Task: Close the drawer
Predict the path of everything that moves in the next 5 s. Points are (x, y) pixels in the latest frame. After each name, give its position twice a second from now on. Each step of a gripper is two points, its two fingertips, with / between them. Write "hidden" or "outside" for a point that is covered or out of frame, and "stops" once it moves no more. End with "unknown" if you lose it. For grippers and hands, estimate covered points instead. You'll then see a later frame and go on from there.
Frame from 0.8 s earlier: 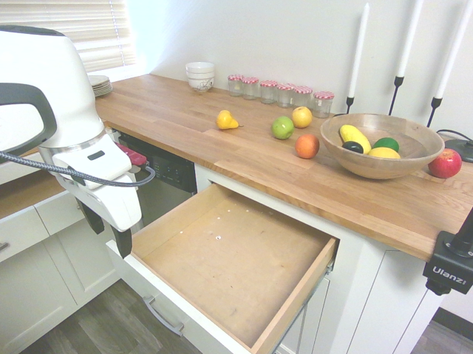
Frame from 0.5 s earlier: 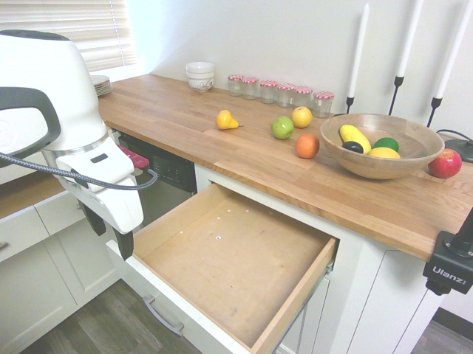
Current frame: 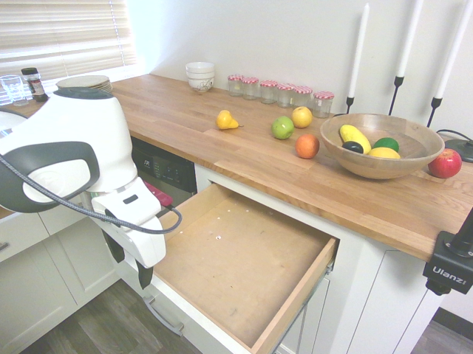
white-fronted wooden drawer: (224, 267) (224, 267) (224, 267) (227, 265) (229, 264) (231, 263) (232, 262) (235, 261) (244, 255) (253, 248) (261, 242)
gripper: (146, 280)/(123, 258) (163, 309)/(141, 287) (166, 330)/(144, 308) (171, 334)/(150, 312) (179, 326)/(156, 306) (178, 322)/(162, 308) (174, 319)/(167, 312) (175, 313)/(175, 313) (190, 294)/(190, 294) (211, 271)/(211, 271) (225, 259)/(225, 259)

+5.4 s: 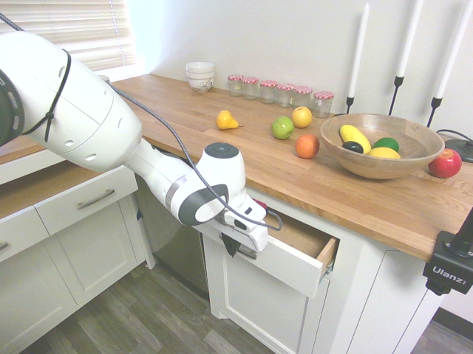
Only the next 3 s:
white-fronted wooden drawer: (266, 237) (271, 233) (274, 230) stops
gripper: (233, 253)/(233, 253) (241, 243)/(241, 243) (246, 237)/(246, 237) (248, 234)/(248, 234) (251, 237)/(251, 237) (249, 242)/(249, 242) (231, 257)/(231, 257)

